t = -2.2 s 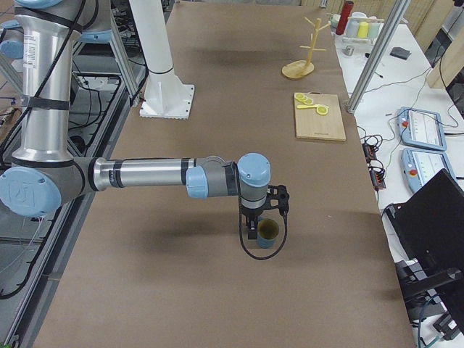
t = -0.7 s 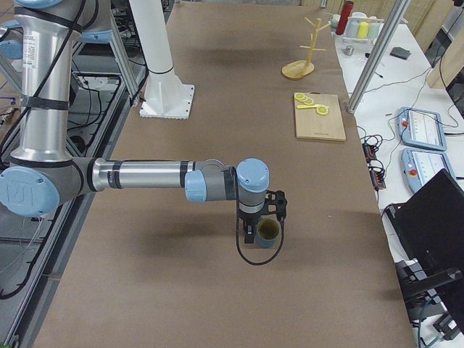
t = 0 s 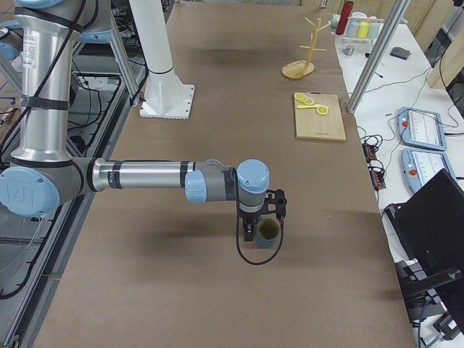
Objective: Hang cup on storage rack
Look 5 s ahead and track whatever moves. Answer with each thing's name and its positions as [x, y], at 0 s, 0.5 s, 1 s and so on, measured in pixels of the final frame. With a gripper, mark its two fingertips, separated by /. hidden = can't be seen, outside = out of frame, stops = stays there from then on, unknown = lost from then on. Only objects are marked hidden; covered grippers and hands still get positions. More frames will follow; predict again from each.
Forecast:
dark teal cup: [267, 233] [267, 233] [267, 233] [267, 233] [267, 233] [267, 233] [268, 227] [271, 214] [274, 201] [267, 161] [258, 134]
robot's right gripper: [248, 211]/[248, 236] [247, 209]/[247, 234] [247, 208]/[247, 233] [252, 211]/[252, 236] [274, 227]/[275, 252] [273, 231]/[274, 256] [270, 233]/[270, 251] [271, 237]/[271, 240] [278, 211]/[278, 212] [270, 167]/[270, 168] [259, 133]/[259, 134]

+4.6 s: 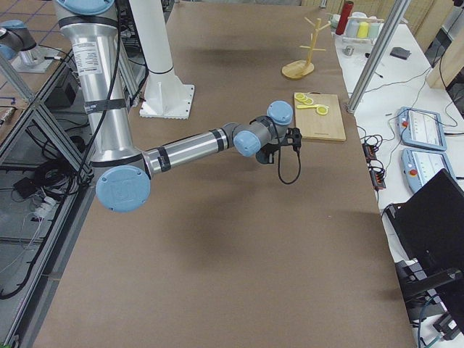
dark teal cup: [265, 152] [256, 129] [247, 106] [243, 100] [240, 99] stops
robot's left gripper: outside outside outside/[257, 1] outside/[257, 1] outside/[257, 1] outside/[257, 1] outside/[257, 1] [262, 2]/[257, 5] [264, 15]/[257, 15] [265, 31]/[255, 31] [256, 54]/[245, 54]
robot's right gripper: [267, 158]/[267, 159] [257, 127]/[257, 128] [248, 108]/[248, 109] [243, 103]/[243, 103] [241, 101]/[241, 102] [240, 102]/[240, 103] [240, 97]/[241, 104] [247, 90]/[249, 104] [258, 99]/[259, 115] [263, 114]/[264, 130] [265, 130]/[267, 147]

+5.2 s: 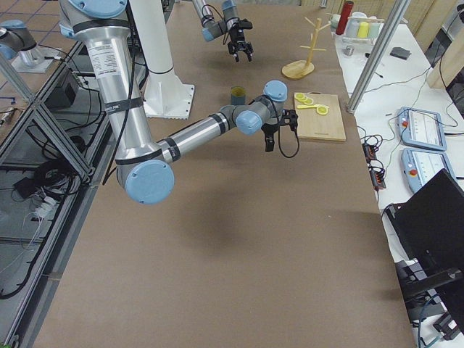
dark teal cup: [238, 98] [238, 98] [238, 98] [238, 98] [238, 98] [244, 91] [251, 83] [262, 74] [278, 62] [295, 49] [305, 41]
robot's left gripper: [251, 60]/[239, 60] [239, 76]/[227, 77] [237, 84]/[226, 86] [238, 88]/[227, 90] [236, 90]/[227, 91] [230, 92]/[227, 92] [235, 82]/[233, 82] [256, 68]/[254, 67] [278, 53]/[277, 52] [291, 41]/[292, 39] [298, 35]/[300, 32]
robot's right gripper: [266, 134]/[268, 150] [270, 146]/[272, 163] [271, 155]/[274, 173] [271, 156]/[275, 174] [272, 156]/[275, 174] [272, 156]/[275, 174] [272, 156]/[275, 174] [274, 158]/[276, 177] stops

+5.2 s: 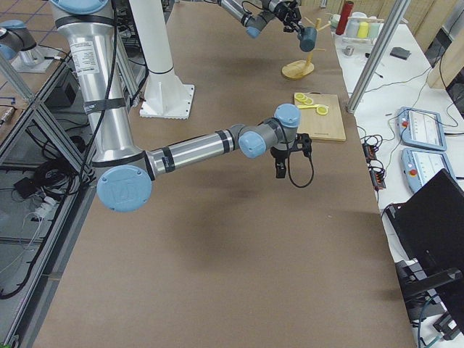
dark teal cup: [307, 39] [313, 35] [318, 31] [318, 32] [317, 34] stops
robot's left gripper: [301, 32]/[303, 29] [308, 27]/[309, 23] [312, 24]/[314, 20] [313, 26]/[315, 23] [312, 27]/[314, 23] [309, 27]/[311, 24] [308, 27]/[310, 24] [307, 28]/[310, 23] [302, 29]/[308, 18] [291, 24]/[299, 8] [289, 18]/[291, 3]

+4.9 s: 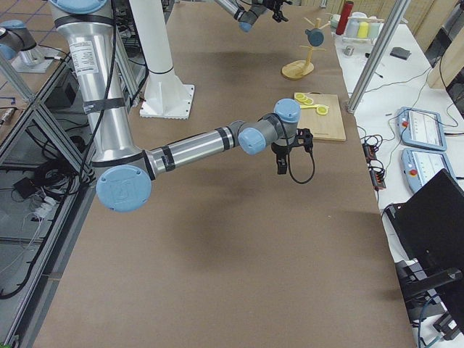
robot's left gripper: [288, 19]/[291, 4] [298, 6]/outside outside outside outside outside outside outside outside/[265, 3] outside/[262, 4] outside/[261, 4]
robot's right gripper: [278, 154]/[280, 173] [278, 157]/[281, 176] [278, 158]/[281, 176] [278, 159]/[280, 178] [278, 161]/[280, 179] [278, 160]/[280, 179] [277, 161]/[280, 180] [277, 168]/[278, 187] [276, 180]/[277, 200] [273, 205]/[276, 227] [266, 221]/[268, 245]

